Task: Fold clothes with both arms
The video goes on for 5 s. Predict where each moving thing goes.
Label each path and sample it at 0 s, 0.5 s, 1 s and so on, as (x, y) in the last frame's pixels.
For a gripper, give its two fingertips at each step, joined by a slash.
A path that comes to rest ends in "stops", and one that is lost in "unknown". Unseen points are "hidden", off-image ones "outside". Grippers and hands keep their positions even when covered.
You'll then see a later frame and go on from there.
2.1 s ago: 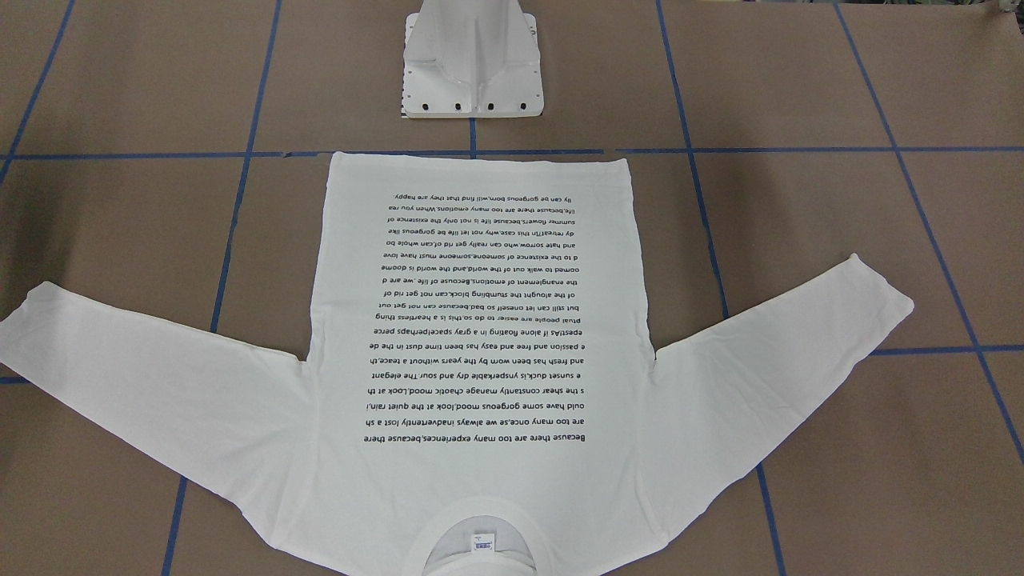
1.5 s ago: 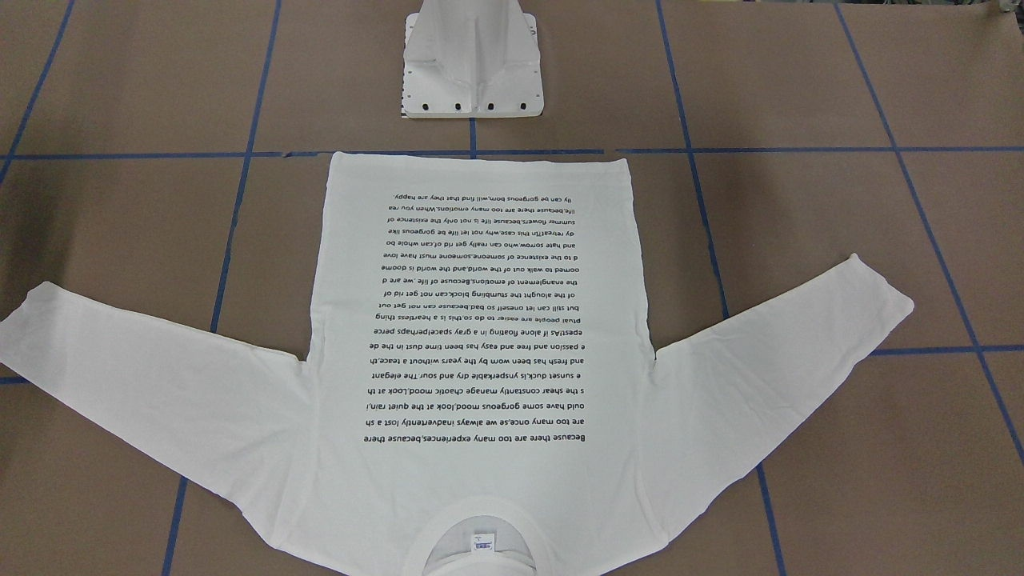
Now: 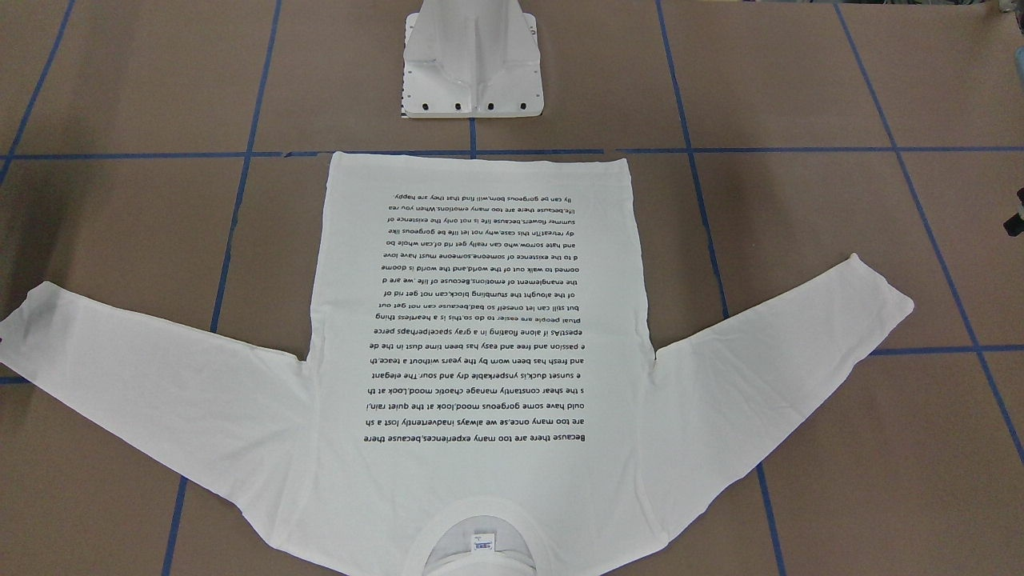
white long-sleeve printed shirt: (470, 381) (470, 381) (470, 381) (470, 381) (470, 381) (476, 382) (484, 383) (493, 385) (502, 383) (512, 379) (512, 379)
robot's right gripper: outside (3, 345)/outside (7, 343)/outside (13, 345)/outside (18, 342)/(2, 343) (25, 331)/(23, 331) (107, 346)/(106, 346) (308, 362)/(307, 361) (507, 345)/(506, 344) (618, 304)/(617, 304) (627, 296)/(625, 296)

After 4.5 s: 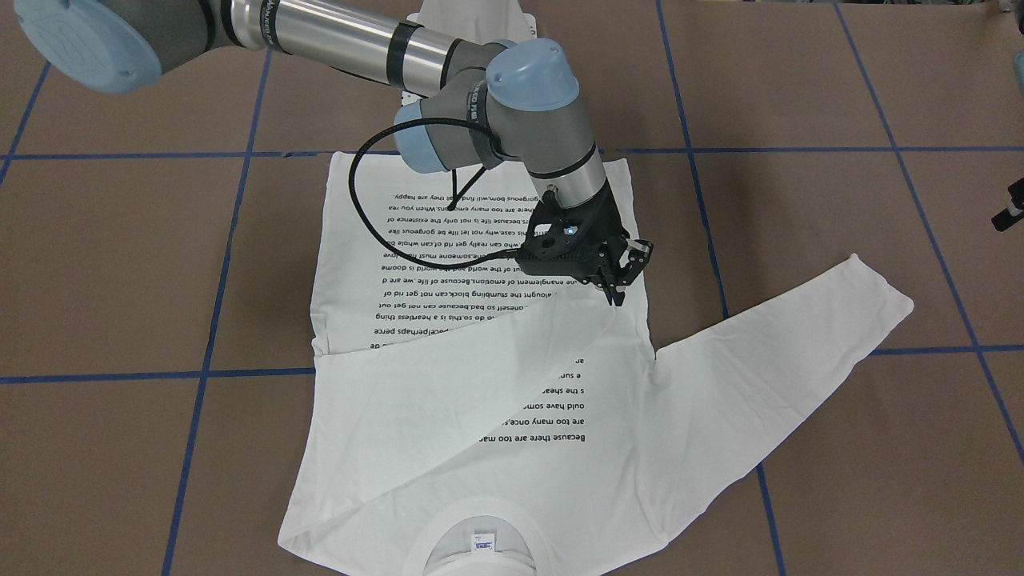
robot's left gripper: outside/(997, 228) outside/(998, 228) outside/(975, 231) (963, 280)/(914, 268) (918, 294)/(879, 288) (901, 292)/(872, 288) (897, 291)/(876, 288) (909, 296)/(882, 293) (901, 297)/(892, 296) (889, 297)/(889, 297) (831, 308)/(830, 308)
robot's right gripper: (620, 303)/(618, 302) (626, 296)/(625, 296) (651, 298)/(614, 297) (619, 327)/(557, 320) (496, 333)/(441, 324) (479, 332)/(425, 323) (479, 331)/(425, 322) (478, 330)/(425, 322) (478, 330)/(425, 321) (474, 319)/(421, 311) (387, 316)/(338, 307)

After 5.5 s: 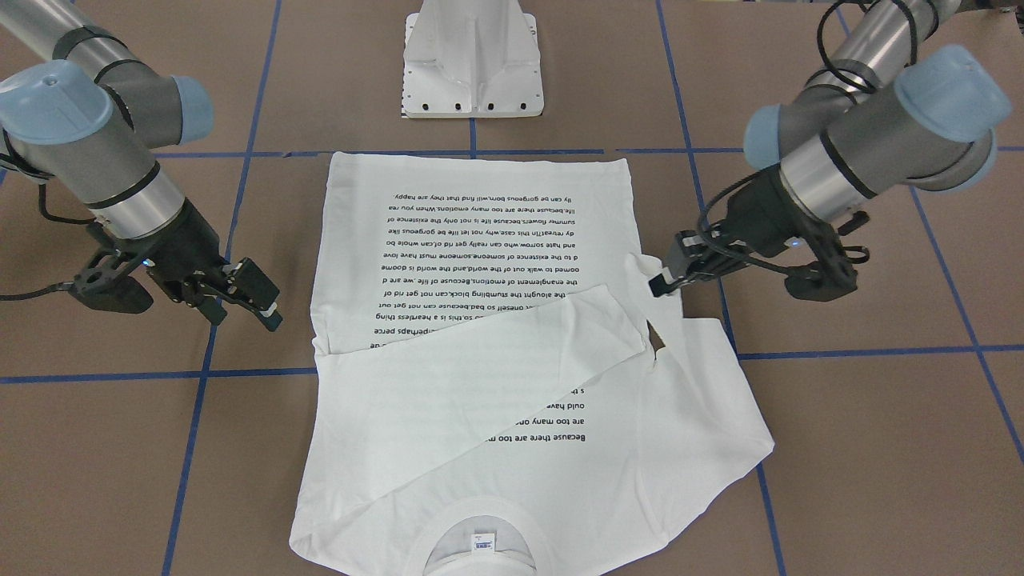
robot's left gripper: (660, 293)/(660, 293) (448, 298)/(448, 298) (334, 289)/(333, 289) (326, 296)/(325, 296) (339, 295)/(312, 293) (433, 254)/(382, 246) (533, 203)/(483, 190) (550, 205)/(501, 193) stops
robot's right gripper: (279, 326)/(228, 321) (200, 330)/(144, 327) (191, 327)/(135, 324) (190, 322)/(134, 320) (198, 320)/(143, 317) (313, 258)/(267, 254) (394, 170)/(353, 164) (381, 158)/(347, 145) (359, 161)/(328, 147) (356, 160)/(330, 148) (349, 157)/(335, 151)

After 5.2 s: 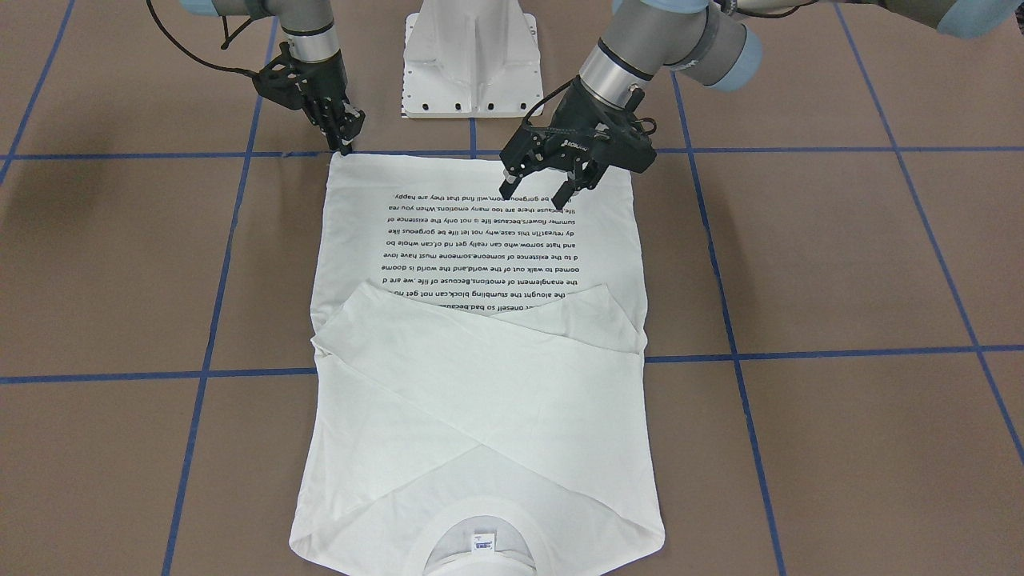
robot's left gripper: (553, 207)/(505, 197) (558, 207)/(511, 200) (559, 206)/(512, 200) (560, 207)/(514, 201) (561, 208)/(515, 202) (565, 209)/(519, 203) (566, 209)/(520, 204) (567, 209)/(521, 204) (574, 210)/(528, 207) (585, 202)/(540, 206) (590, 182)/(544, 190)

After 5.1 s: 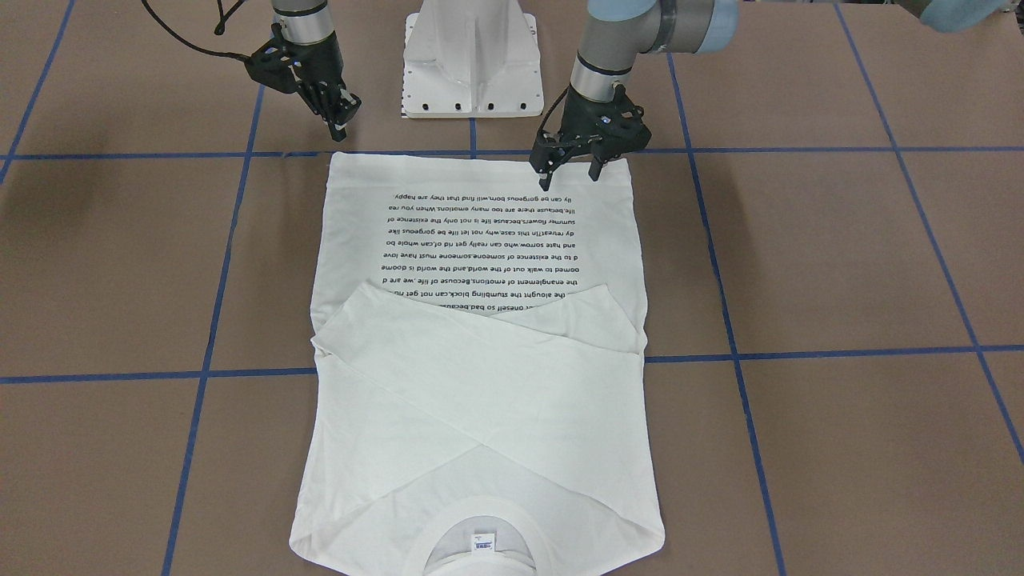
robot's left gripper: (590, 181)/(544, 189) (592, 177)/(547, 185) (591, 175)/(545, 184) (590, 175)/(545, 183) (590, 175)/(545, 183) (590, 174)/(544, 182) (616, 160)/(572, 168) (640, 149)/(596, 157) (638, 153)/(601, 161) (636, 159)/(606, 165) (624, 166)/(622, 167)
robot's right gripper: (341, 142)/(341, 142) (341, 150)/(335, 148) (355, 160)/(327, 147) (355, 161)/(331, 149) (343, 157)/(343, 157) (344, 155)/(344, 155) (346, 147)/(346, 147) stops

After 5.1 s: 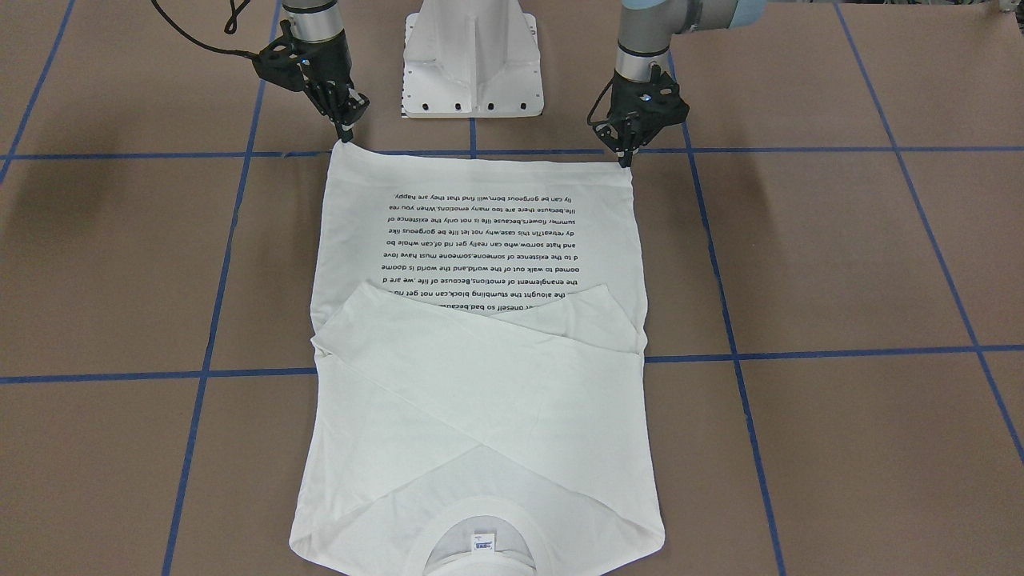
white long-sleeve printed shirt: (480, 374) (480, 373) (480, 336) (478, 310) (475, 301) (474, 301) (475, 312) (478, 337) (481, 368) (481, 379) (480, 385)
robot's left gripper: (623, 167)/(623, 167) (619, 155)/(619, 155) (612, 116)/(611, 116) (598, 82)/(598, 82) (594, 74)/(594, 74) (587, 65)/(587, 65) (604, 118)/(604, 118) (651, 249)/(651, 249) (652, 344)/(652, 344) (654, 392)/(654, 393) (648, 417)/(648, 417)
robot's right gripper: (347, 143)/(347, 143) (349, 140)/(349, 140) (362, 103)/(362, 103) (345, 71)/(344, 71) (332, 63)/(331, 63) (319, 71)/(319, 71) (329, 134)/(329, 134) (292, 263)/(292, 263) (288, 393)/(288, 393) (300, 442)/(300, 442) (289, 455)/(289, 455)

